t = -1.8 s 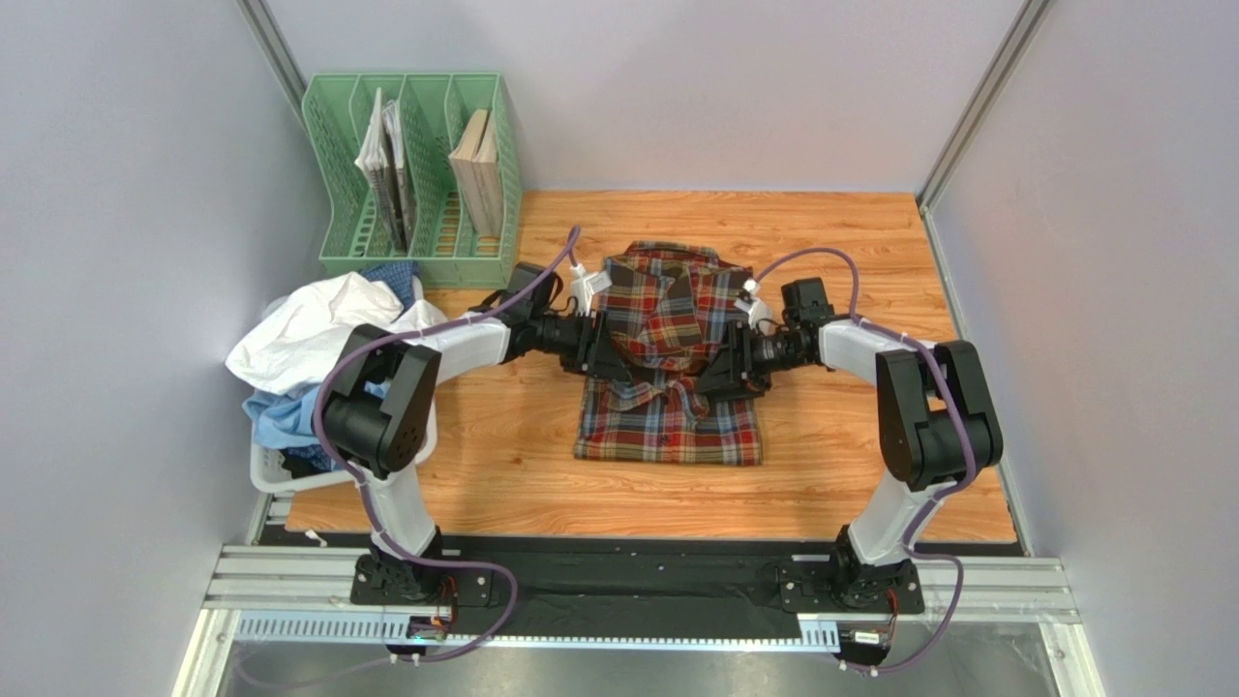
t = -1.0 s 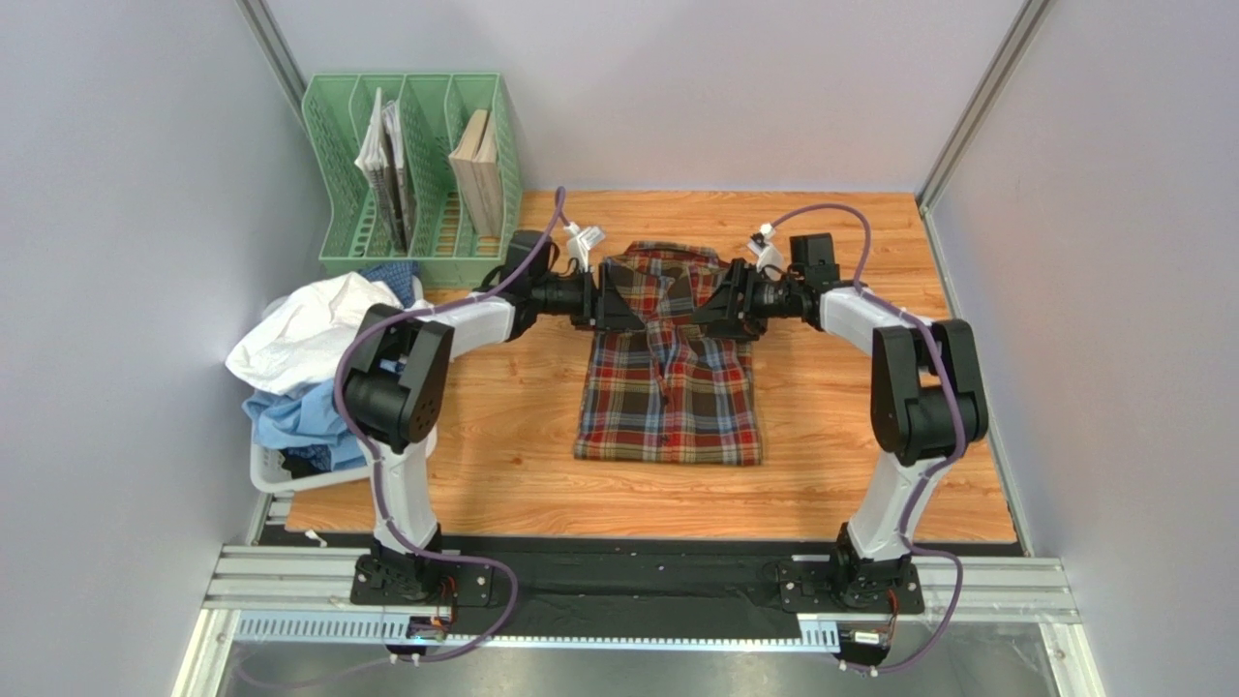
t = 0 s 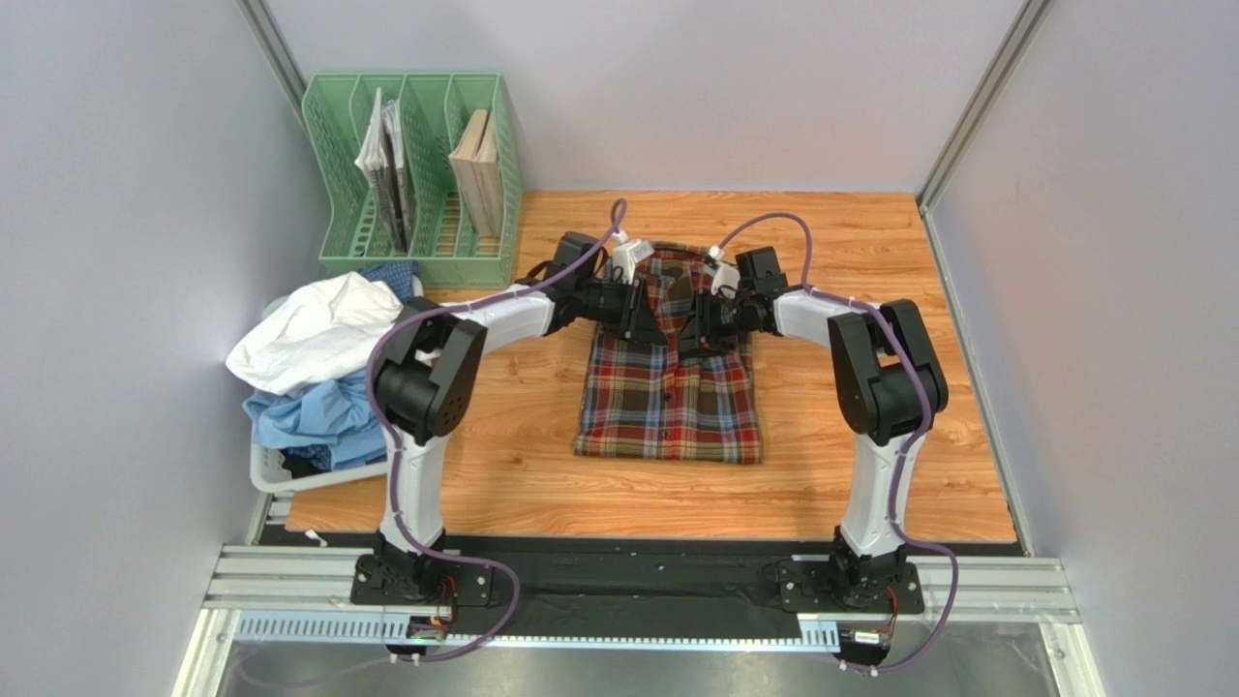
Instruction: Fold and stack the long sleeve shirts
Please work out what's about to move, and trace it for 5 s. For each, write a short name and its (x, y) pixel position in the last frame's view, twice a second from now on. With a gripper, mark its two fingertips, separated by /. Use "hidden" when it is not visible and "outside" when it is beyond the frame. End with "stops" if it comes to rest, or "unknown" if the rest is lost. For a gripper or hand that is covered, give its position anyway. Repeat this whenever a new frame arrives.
robot's left gripper: (662, 340)/(666, 341) (632, 327)/(647, 335) (593, 341)/(612, 352) (597, 344)/(608, 350) (607, 336)/(607, 336) (572, 326)/(599, 338) (657, 418)/(671, 423) (637, 425)/(655, 412) (634, 433)/(652, 428) (663, 394)/(677, 396) (703, 376)/(724, 374)
robot's right gripper: (670, 352)/(677, 354) (708, 332)/(725, 332) (722, 366)/(742, 365) (737, 357)/(737, 357) (744, 357)/(744, 357) (737, 336)/(774, 337) (678, 410)/(701, 427) (690, 403)/(704, 432) (702, 402)/(720, 425) (729, 373)/(743, 399) (744, 348)/(759, 373)

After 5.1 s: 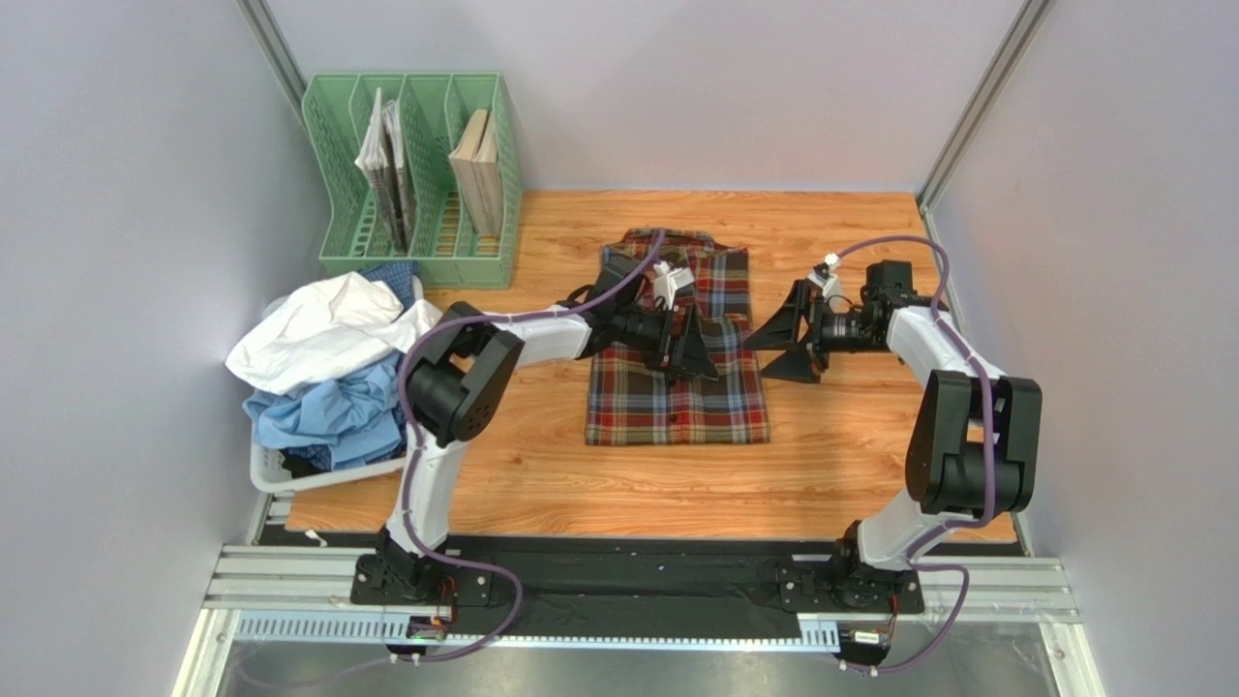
red plaid long sleeve shirt: (678, 341) (678, 341) (678, 341) (678, 339) (678, 339) (675, 363) (671, 410) (669, 425) (671, 472) (654, 494) (655, 493)
robot's left gripper: (695, 374)/(718, 374) (629, 327)/(652, 319) (598, 326)/(628, 332) (630, 405)/(627, 461) (667, 410)/(661, 440) (657, 449)/(657, 449) (656, 429)/(656, 429) (656, 426)/(656, 426) (662, 480)/(662, 480) (642, 500)/(642, 500) (639, 494)/(639, 494)
robot's right gripper: (743, 345)/(759, 371) (709, 300)/(729, 322) (708, 306)/(730, 323) (678, 325)/(685, 324) (672, 339)/(675, 339) (667, 371)/(670, 371) (660, 454)/(662, 454) (674, 419)/(678, 419) (678, 357)/(683, 355) (678, 396)/(682, 395) (661, 445)/(663, 446)

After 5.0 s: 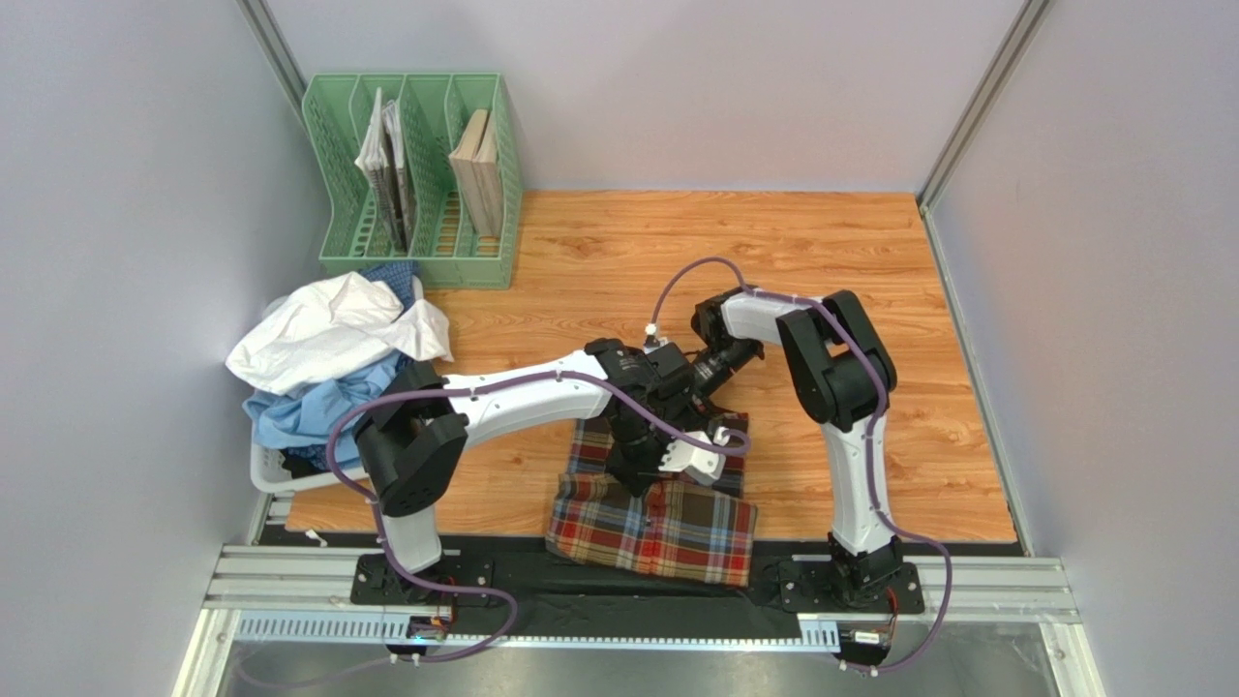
red plaid long sleeve shirt: (654, 494) (662, 469) (653, 455) (654, 446) (656, 427) (656, 422) (656, 422) (656, 422) (656, 419) stops
robot's left gripper: (639, 494)/(639, 494) (655, 431)/(655, 431) (647, 411)/(647, 411) (645, 409)/(645, 409) (648, 373)/(648, 373) (658, 373)/(656, 382) (619, 340)/(621, 380) (598, 413)/(605, 443) (586, 398)/(596, 427) (581, 396)/(590, 423) (574, 369)/(586, 385)
robot's right gripper: (661, 445)/(663, 446) (660, 455)/(662, 455) (663, 442)/(667, 443) (676, 371)/(680, 371) (680, 397)/(685, 397) (684, 392)/(689, 392) (706, 352)/(721, 350) (683, 367)/(711, 359) (670, 390)/(695, 373) (663, 368)/(683, 348) (676, 390)/(682, 383)

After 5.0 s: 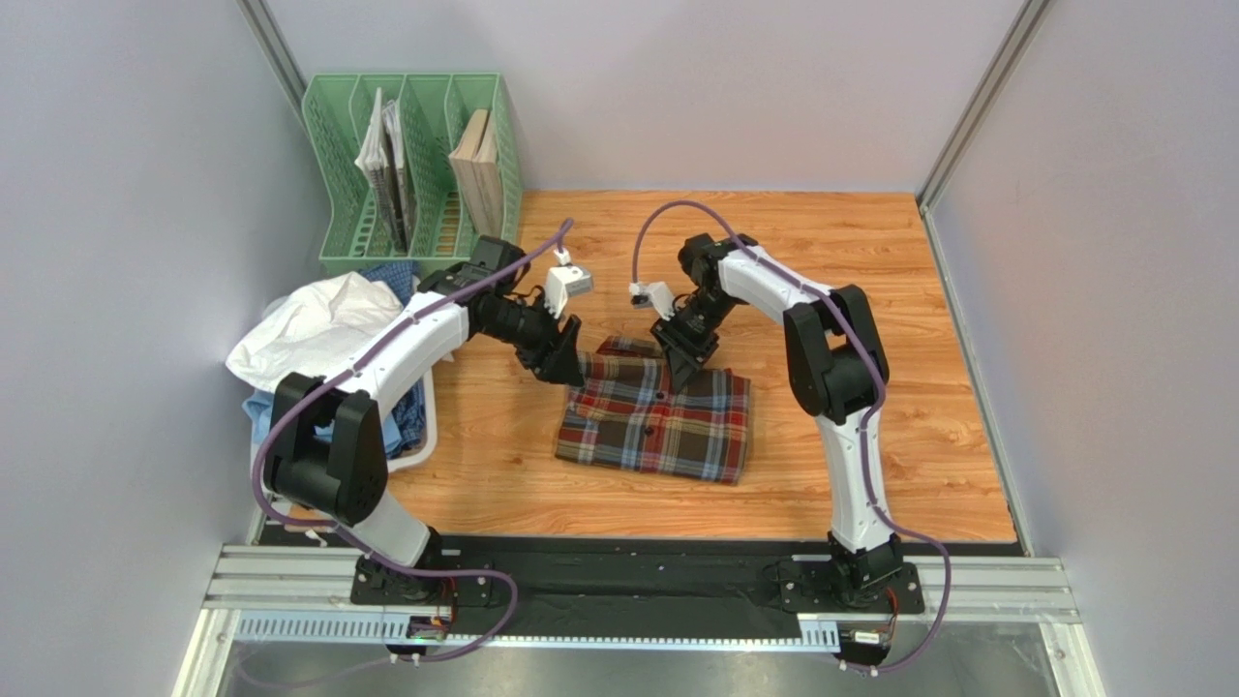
red plaid long sleeve shirt: (654, 412) (667, 416) (681, 412) (681, 412) (678, 416) (666, 433) (659, 446) (665, 436) (662, 500) stops
robot's left gripper: (571, 367)/(584, 383) (533, 363)/(548, 365) (574, 360)/(584, 361) (641, 364)/(659, 372) (631, 382)/(639, 387) (615, 390)/(626, 407) (617, 403)/(621, 411) (645, 385)/(645, 387) (624, 453)/(623, 455) (640, 389)/(627, 410) (584, 452)/(582, 472)
robot's right gripper: (676, 390)/(680, 384) (674, 391)/(667, 381) (685, 331)/(679, 286) (754, 361)/(772, 351) (743, 380)/(750, 379) (728, 429)/(735, 428) (763, 377)/(768, 379) (775, 338)/(779, 341) (706, 421)/(709, 422) (705, 416)/(707, 416) (690, 408)/(691, 409)

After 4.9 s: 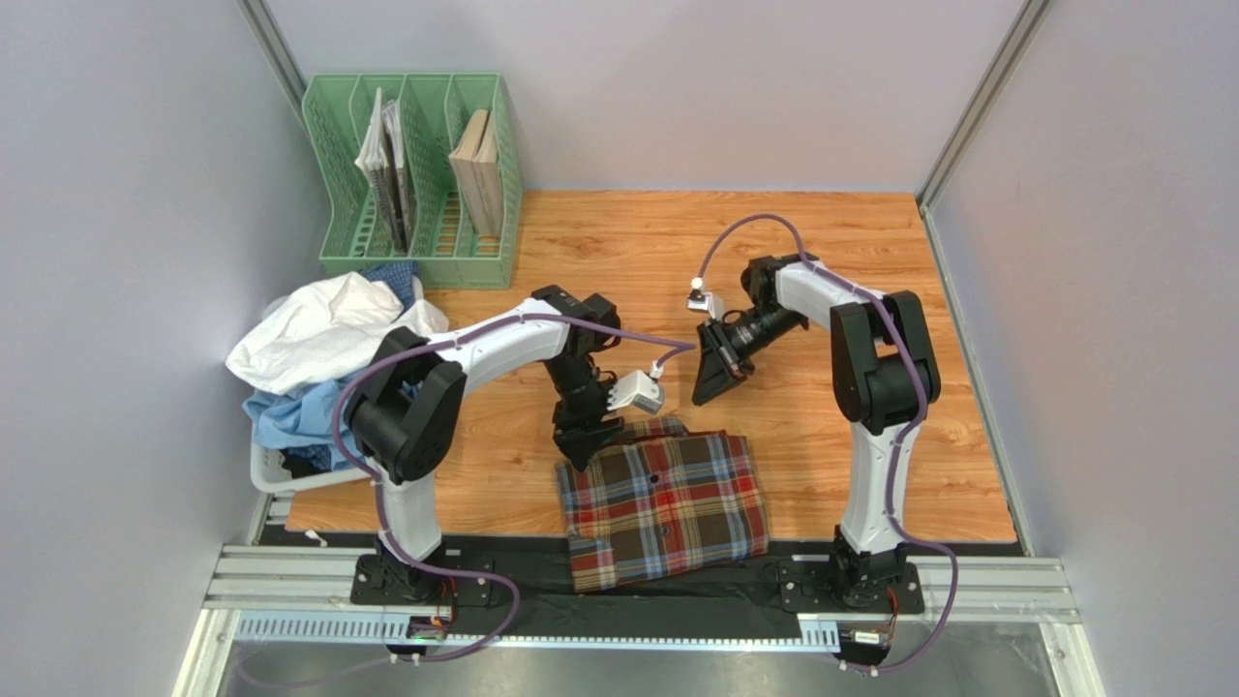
red plaid long sleeve shirt: (662, 505) (631, 475) (614, 467) (614, 467) (614, 467) (614, 467) (616, 461) (621, 449) (621, 449) (626, 443) (658, 393)
robot's left gripper: (586, 449)/(583, 470) (586, 413)/(586, 413) (603, 392)/(595, 414) (642, 399)/(631, 420) (636, 414)/(636, 414) (643, 405)/(631, 425) (636, 405)/(636, 405) (640, 389)/(638, 394) (607, 343)/(606, 367) (587, 419)/(592, 432) (605, 389)/(618, 400)
robot's right gripper: (694, 403)/(695, 403) (688, 439)/(689, 439) (682, 420)/(683, 420) (655, 404)/(655, 404) (651, 419)/(652, 419) (651, 419)/(652, 419) (652, 420)/(652, 420) (657, 416)/(658, 416) (706, 376)/(714, 376) (699, 435)/(703, 435) (703, 307)/(715, 303)

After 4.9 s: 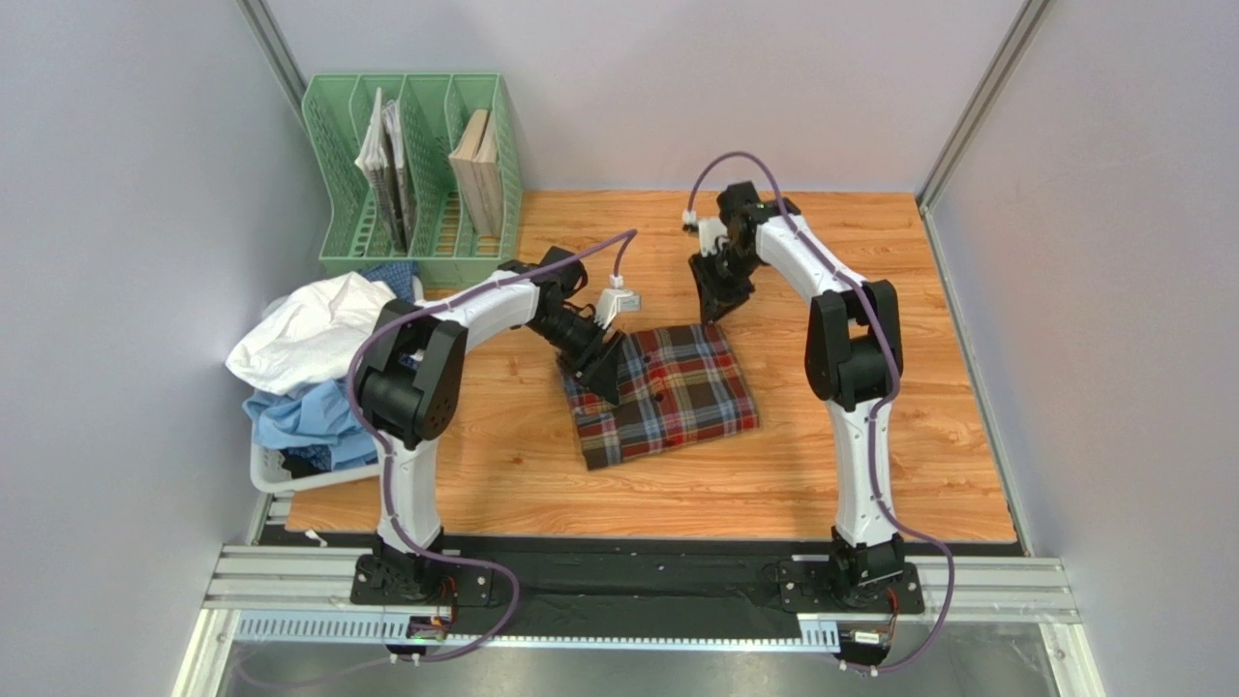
red plaid long sleeve shirt: (658, 393) (660, 395) (711, 442) (716, 443) (716, 443) (714, 439) (681, 380) (625, 278) (662, 398) stops
robot's left gripper: (607, 392)/(619, 403) (540, 296)/(573, 316) (531, 332)/(563, 338) (633, 396)/(657, 396) (658, 400)/(675, 398) (678, 404)/(679, 404) (640, 337)/(640, 337) (626, 282)/(626, 282) (679, 430)/(677, 450) (647, 354)/(649, 378) (613, 402)/(613, 416)
robot's right gripper: (704, 323)/(712, 320) (624, 373)/(656, 346) (705, 464)/(705, 419) (744, 449)/(764, 412) (744, 452)/(769, 423) (742, 453)/(768, 425) (761, 419)/(796, 399) (789, 409)/(828, 398) (788, 413)/(825, 407) (782, 403)/(807, 407) (752, 431)/(755, 432)

